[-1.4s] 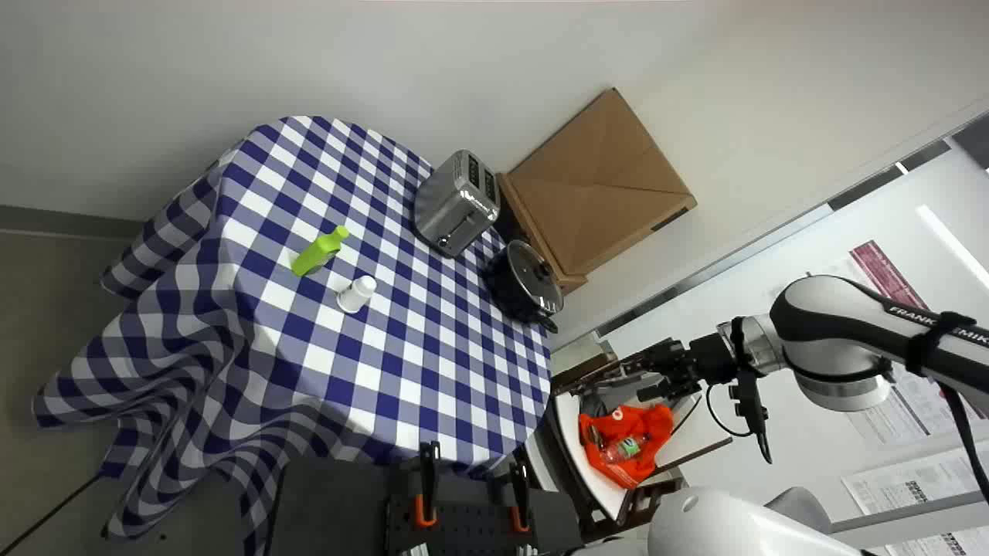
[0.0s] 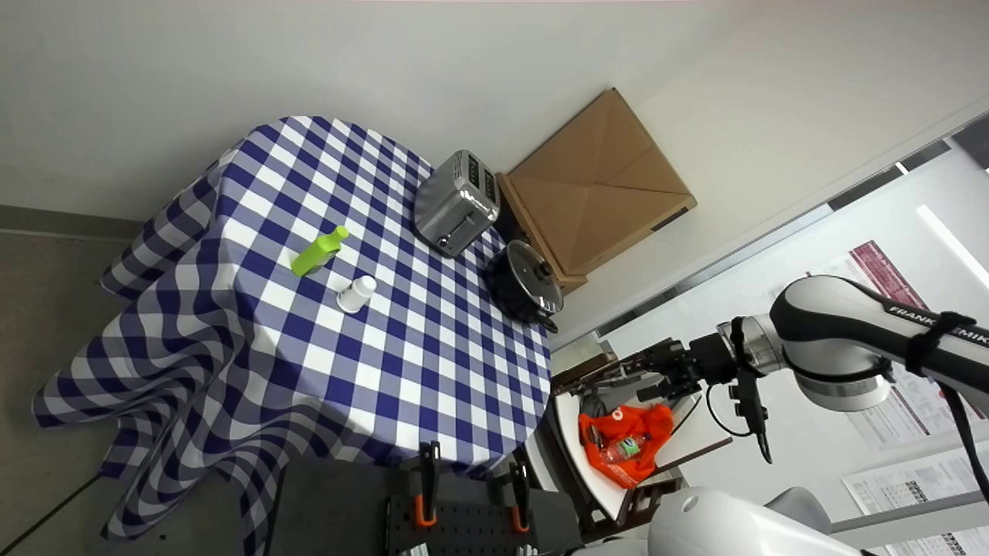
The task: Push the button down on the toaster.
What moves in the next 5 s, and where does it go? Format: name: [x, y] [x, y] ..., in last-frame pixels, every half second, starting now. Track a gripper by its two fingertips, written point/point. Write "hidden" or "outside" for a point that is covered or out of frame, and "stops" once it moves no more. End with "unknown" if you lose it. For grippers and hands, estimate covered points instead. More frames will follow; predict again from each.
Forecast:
gripper: [639, 397]/[623, 376] [639, 386]/[622, 365] [634, 352]/[615, 334] [597, 319]/[573, 303] [575, 289]/[550, 271] [569, 280]/[543, 261] [576, 302]/[550, 283] [578, 290]/[553, 272] [560, 266]/[535, 249] [531, 247]/[508, 233] [509, 235]/[500, 230]

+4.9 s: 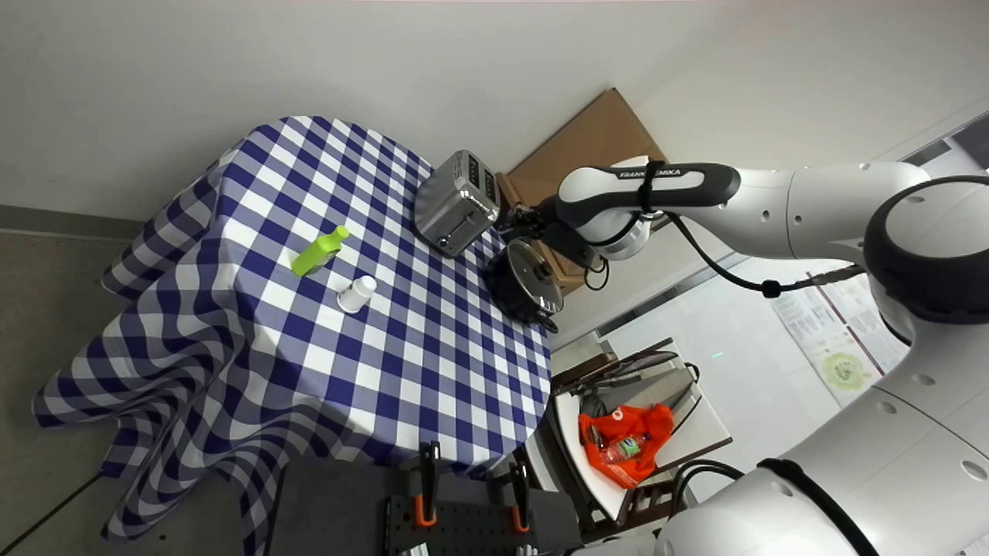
toaster lever: [471, 218] [471, 218] [471, 218] [470, 219] [468, 221] [462, 227] [455, 232] stops
gripper: [511, 237]/[501, 230] [495, 226]/[495, 226] [483, 220]/[483, 220] [476, 223]/[476, 223] [468, 222]/[468, 222] [457, 233]/[456, 233] [454, 236]/[453, 235] [462, 247]/[462, 247] [490, 266]/[490, 266] [511, 287]/[511, 287] [526, 299]/[525, 299]

